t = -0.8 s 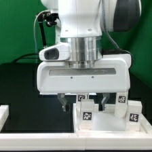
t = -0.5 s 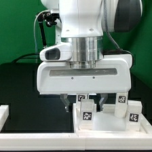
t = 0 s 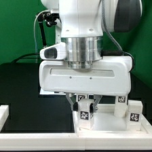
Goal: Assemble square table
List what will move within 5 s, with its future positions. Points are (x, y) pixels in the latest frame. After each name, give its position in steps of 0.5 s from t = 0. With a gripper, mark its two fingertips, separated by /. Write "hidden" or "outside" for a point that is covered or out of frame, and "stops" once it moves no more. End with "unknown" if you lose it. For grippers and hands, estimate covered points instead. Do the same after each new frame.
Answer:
white table leg with tags: (86, 114) (89, 115) (90, 116) (90, 116) (90, 116) (90, 116) (89, 116) stops
gripper: (78, 111)/(90, 112) (84, 109)/(88, 113) (83, 107)/(89, 116) (84, 108)/(106, 115) (77, 112)/(105, 112) (84, 112)/(97, 113) (87, 108)/(94, 112) (88, 107)/(91, 116) (85, 108)/(107, 115) (79, 111)/(107, 112) (82, 111)/(102, 112)

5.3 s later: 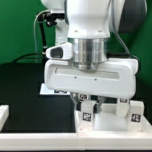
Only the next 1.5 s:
gripper: (82, 111)/(95, 112) (77, 108)/(87, 112) (78, 104)/(90, 107) (82, 72)/(108, 75)

